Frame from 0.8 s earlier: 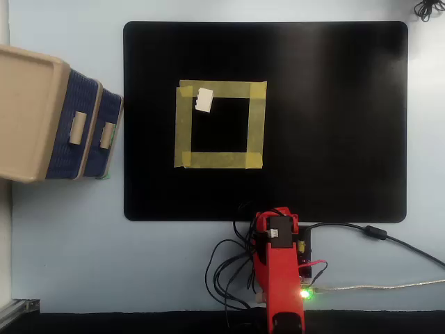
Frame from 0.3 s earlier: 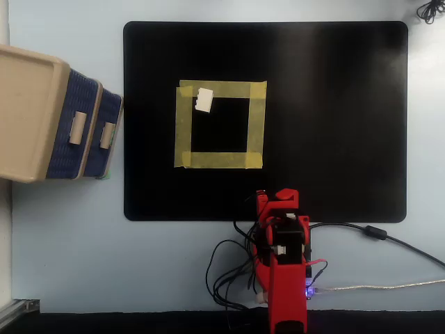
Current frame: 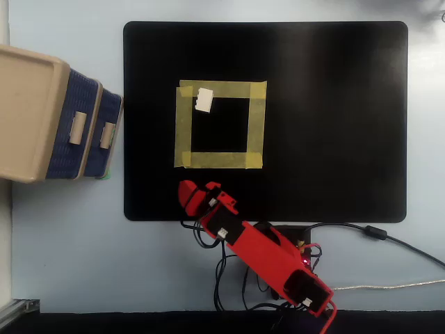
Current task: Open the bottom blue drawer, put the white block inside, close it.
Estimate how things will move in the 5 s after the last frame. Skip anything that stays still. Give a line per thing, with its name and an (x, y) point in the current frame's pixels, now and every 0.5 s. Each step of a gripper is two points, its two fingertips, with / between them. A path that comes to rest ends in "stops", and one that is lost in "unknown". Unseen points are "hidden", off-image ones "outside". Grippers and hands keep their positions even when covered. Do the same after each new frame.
blue drawer with beige handle: (74, 128) (74, 128) (74, 128) (81, 130) (94, 132) (124, 138) (130, 141) stops
white block: (204, 100) (204, 100) (204, 100) (204, 100) (204, 100) (204, 100) (204, 100) (204, 100) (204, 99) (208, 93) (211, 88)
red robot gripper: (183, 183)/(195, 189) (129, 164)/(145, 161) (104, 140)/(117, 137) (111, 138)/(121, 137) (125, 137)/(132, 139) (164, 140)/(174, 143) (184, 131)/(208, 136) (184, 92)/(211, 94) (192, 98)/(212, 95) (196, 92)/(218, 91) (200, 85)/(224, 87)

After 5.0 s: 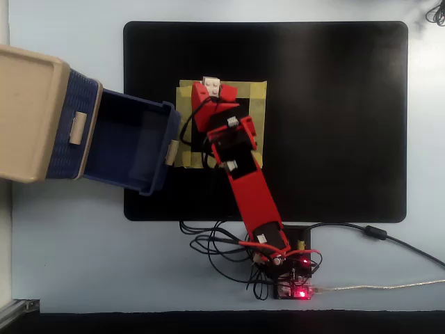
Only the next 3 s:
blue drawer with beige handle: (130, 141) (130, 141) (119, 138) (106, 135) (74, 128) stops
white block: (211, 88) (143, 129) (121, 137) (110, 137) hidden hidden hidden
red robot gripper: (200, 85)/(224, 87) (131, 126)/(155, 129) (122, 135)/(141, 138) (129, 136)/(142, 138) (106, 128)/(115, 131) (177, 116)/(184, 118) (272, 193)/(280, 191)

